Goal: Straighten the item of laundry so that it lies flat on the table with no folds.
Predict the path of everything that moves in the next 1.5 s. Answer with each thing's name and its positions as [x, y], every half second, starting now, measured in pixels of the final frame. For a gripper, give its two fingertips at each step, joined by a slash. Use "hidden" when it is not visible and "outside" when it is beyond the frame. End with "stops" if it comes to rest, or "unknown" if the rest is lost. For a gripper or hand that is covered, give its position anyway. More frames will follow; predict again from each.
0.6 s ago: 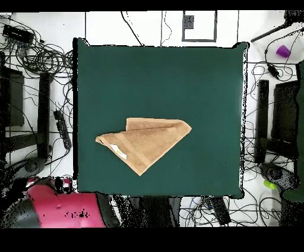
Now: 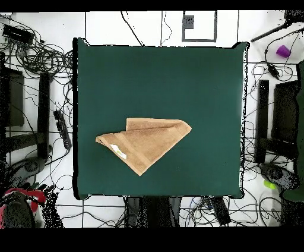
gripper: [38, 183]/[50, 184] [42, 167]/[55, 170] [60, 122]/[72, 127] [63, 98]/[74, 101]

